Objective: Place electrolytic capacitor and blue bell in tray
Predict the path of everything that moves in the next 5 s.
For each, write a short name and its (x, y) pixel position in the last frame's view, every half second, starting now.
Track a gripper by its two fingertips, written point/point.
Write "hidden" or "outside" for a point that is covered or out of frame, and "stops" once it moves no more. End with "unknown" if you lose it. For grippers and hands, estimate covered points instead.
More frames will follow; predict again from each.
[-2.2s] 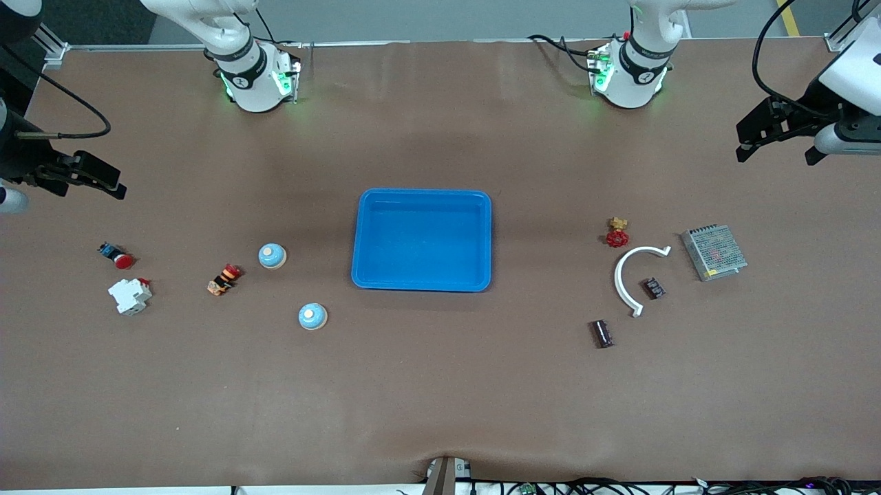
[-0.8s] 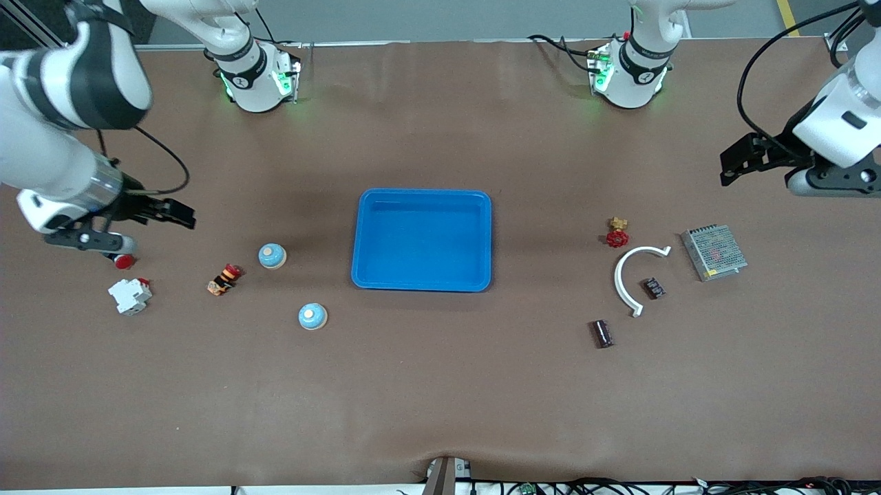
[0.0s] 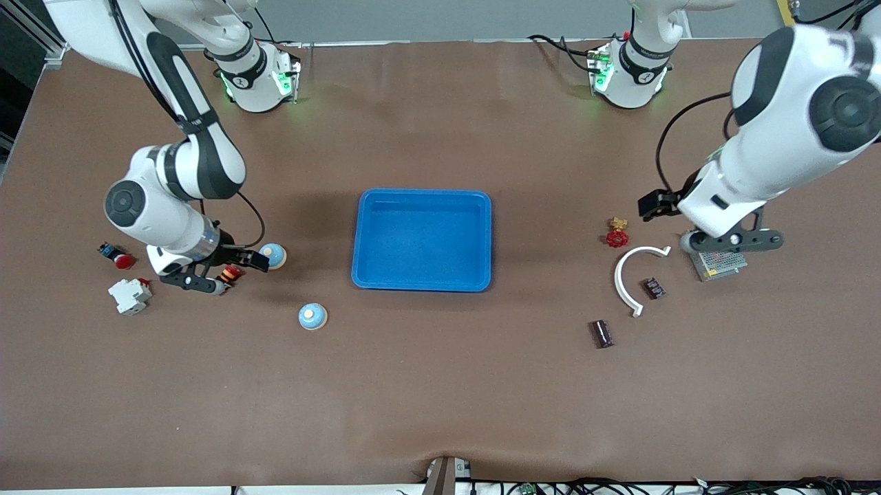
light blue bell: (273, 256) (273, 256) (273, 256) (273, 256) (273, 256) (280, 250) (311, 228) (356, 207) (380, 202) (383, 212) (384, 214)
dark cylindrical electrolytic capacitor: (602, 334) (602, 334) (602, 334) (602, 334) (602, 334) (602, 335) (592, 332) (555, 316) (501, 291) (460, 261) (459, 250)
robot's left gripper: (645, 218)/(695, 216) (620, 249)/(662, 241) (602, 282)/(637, 268) (599, 315)/(624, 299) (597, 336)/(616, 325) (596, 346)/(613, 335) (596, 346)/(606, 340) (552, 322)/(563, 314) (504, 297)/(514, 288) (462, 265)/(471, 256) (469, 250)/(478, 241)
robot's right gripper: (232, 262)/(266, 269) (251, 268)/(283, 274) (260, 261)/(291, 266) (262, 254)/(293, 260) (265, 255)/(292, 259) (266, 251)/(288, 254) (306, 224)/(328, 231) (350, 196)/(372, 205) (372, 195)/(394, 204) (376, 207)/(396, 216) (377, 209)/(398, 218)

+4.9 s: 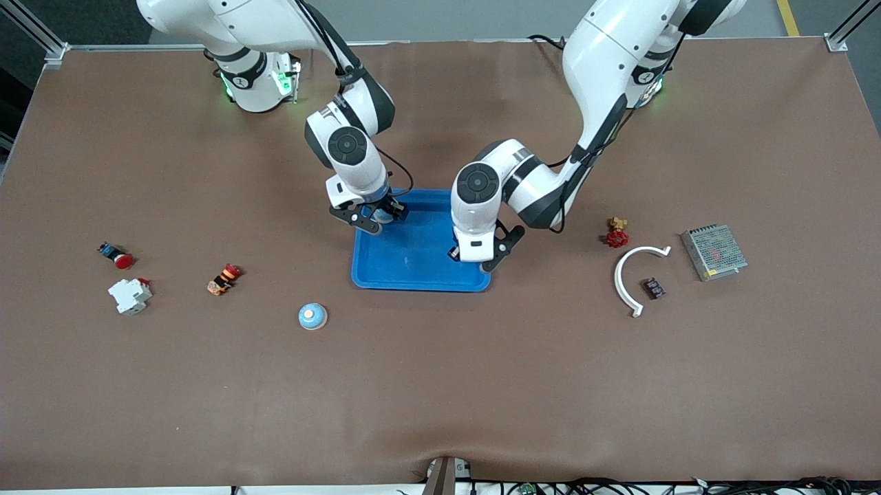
short dark electrolytic capacitor: (652, 287) (652, 287) (652, 287) hidden (652, 287) (653, 288) (654, 288) (636, 283) (600, 272) (522, 243) (471, 222)
robot's left gripper: (465, 253)/(474, 244) (474, 250)/(491, 230) (522, 259)/(552, 231) (619, 279)/(652, 254) (671, 291)/(698, 270) (666, 298)/(687, 278) (651, 303)/(670, 285) (642, 299)/(651, 291) (611, 288)/(622, 279) (521, 249)/(532, 241) (474, 218)/(482, 208)
robot's right gripper: (376, 208)/(397, 217) (378, 212)/(398, 220) (374, 210)/(403, 223) (364, 203)/(395, 218) (312, 242)/(347, 253) (299, 283)/(332, 292) (305, 304)/(338, 313) (301, 313)/(334, 321) (292, 318)/(326, 325) (288, 319)/(319, 325) (292, 319)/(317, 324)

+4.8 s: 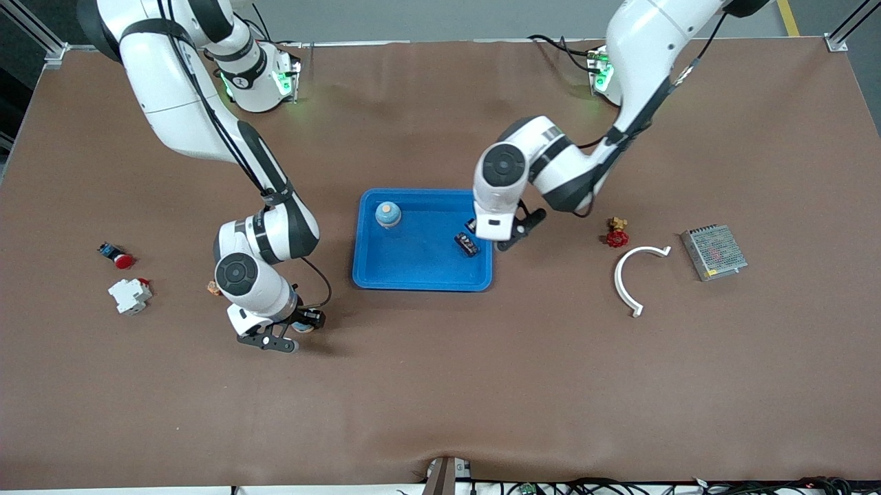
light blue bell: (304, 320) (309, 306) (342, 282) (375, 258) (383, 250) (387, 247) (387, 248) stops
robot's left gripper: (483, 225)/(493, 216) (473, 217)/(479, 206) (470, 226)/(478, 207) (477, 253)/(492, 219) (514, 275)/(532, 240) (565, 296)/(591, 262) (617, 291)/(656, 263) (659, 245)/(709, 222) (722, 204)/(778, 190) (736, 192)/(793, 179) (727, 184)/(785, 175)
robot's right gripper: (292, 321)/(316, 325) (296, 308)/(320, 313) (321, 281)/(346, 289) (372, 247)/(395, 257) (372, 246)/(394, 256) (380, 242)/(402, 250) (380, 245)/(401, 254) (378, 248)/(399, 257) (377, 250)/(398, 259) (375, 251)/(396, 260) (369, 244)/(398, 257)

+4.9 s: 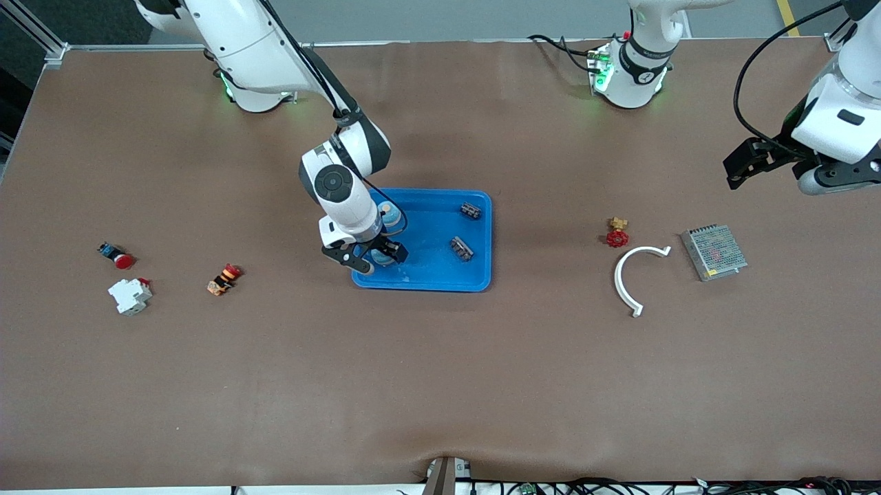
robot's left gripper: (732, 185)/(792, 175) (706, 180)/(763, 175) (705, 179)/(763, 174) (704, 178)/(762, 173) (693, 171)/(752, 168) (706, 171)/(766, 170) (725, 173)/(786, 172) (725, 168)/(787, 167) (715, 163)/(776, 163) (713, 160)/(772, 158) (711, 160)/(770, 158)
robot's right gripper: (370, 247)/(399, 260) (361, 235)/(393, 250) (339, 248)/(371, 263) (285, 275)/(320, 286) (229, 288)/(267, 297) (210, 290)/(249, 299) (174, 283)/(216, 288) (148, 254)/(193, 260) (122, 233)/(171, 240) (74, 200)/(130, 206) (44, 178)/(102, 184)

